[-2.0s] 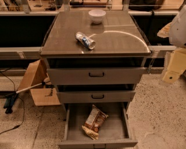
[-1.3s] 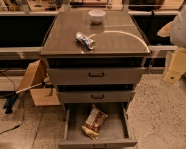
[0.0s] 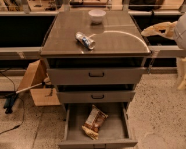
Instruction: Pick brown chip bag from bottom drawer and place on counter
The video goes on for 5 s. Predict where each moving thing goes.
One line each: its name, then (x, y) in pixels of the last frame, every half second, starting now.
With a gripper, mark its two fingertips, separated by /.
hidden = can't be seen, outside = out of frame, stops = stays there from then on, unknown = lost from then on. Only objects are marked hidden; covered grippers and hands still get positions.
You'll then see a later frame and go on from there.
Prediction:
robot gripper with yellow fingers: (142, 34)/(176, 91) (133, 38)/(174, 96) (130, 38)/(171, 97) (127, 48)/(164, 101) (121, 58)/(154, 106) (116, 67)/(146, 112) (114, 74)/(141, 119) (113, 78)/(137, 123) (114, 81)/(136, 125) (112, 85)/(128, 126) (112, 87)/(122, 126)

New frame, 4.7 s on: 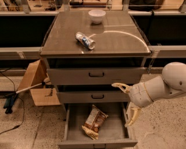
robot gripper with yellow fingers: (112, 85)/(125, 126) (111, 88)/(121, 126) (111, 89)/(120, 126) (111, 91)/(119, 127) (112, 94)/(117, 127) (110, 97)/(115, 129) (109, 101)/(113, 132) (106, 104)/(109, 134) (104, 104)/(107, 133) (101, 104)/(104, 131) (98, 105)/(101, 131)

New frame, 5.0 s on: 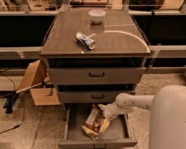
robot gripper with yellow fingers: (98, 105)/(101, 131) (96, 107)/(98, 132) (94, 107)/(96, 132) (93, 106)/(95, 131) (94, 108)/(96, 132) (93, 107)/(93, 131) (92, 107)/(92, 130) (92, 109)/(92, 131) (93, 111)/(92, 133) stops

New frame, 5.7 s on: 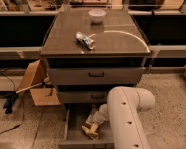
robot gripper with yellow fingers: (92, 112)/(91, 133) (93, 113)/(92, 133) (93, 113)/(92, 133) (93, 114)/(93, 133) (93, 117)/(92, 132) (93, 119)/(92, 131) (93, 120)/(92, 130) (92, 121)/(92, 129) stops

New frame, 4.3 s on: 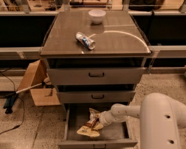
brown chip bag: (93, 123) (92, 123) (93, 120) (93, 115) (93, 113) (94, 110) (94, 105) (93, 100) (92, 99) (93, 95) (93, 89)
robot gripper with yellow fingers: (93, 122)/(93, 129) (92, 121)/(93, 128) (92, 118)/(93, 125) (91, 114)/(92, 119) (92, 112)/(93, 117) (93, 110)/(94, 115) (93, 105)/(94, 109) (92, 99)/(93, 103) (91, 97)/(92, 100) (92, 94)/(93, 98) (93, 88)/(94, 93)

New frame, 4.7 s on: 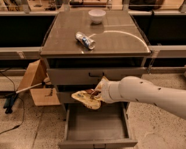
brown chip bag: (93, 94) (93, 86) (94, 78) (93, 72) (93, 63) (95, 51) (95, 42) (94, 36) (94, 31) (96, 30) (98, 31)
silver and blue can: (85, 41) (85, 41) (85, 41) (85, 41) (85, 41) (85, 41) (85, 41) hidden (84, 40) (81, 37) (80, 35)
robot gripper with yellow fingers: (92, 93)/(94, 98) (93, 86)/(94, 90) (93, 78)/(95, 83) (93, 73)/(95, 77) (93, 64)/(94, 69) (94, 52)/(96, 57) (94, 42)/(96, 48) (93, 36)/(95, 42) (93, 31)/(95, 36) (95, 31)/(96, 36) (97, 32)/(98, 37)

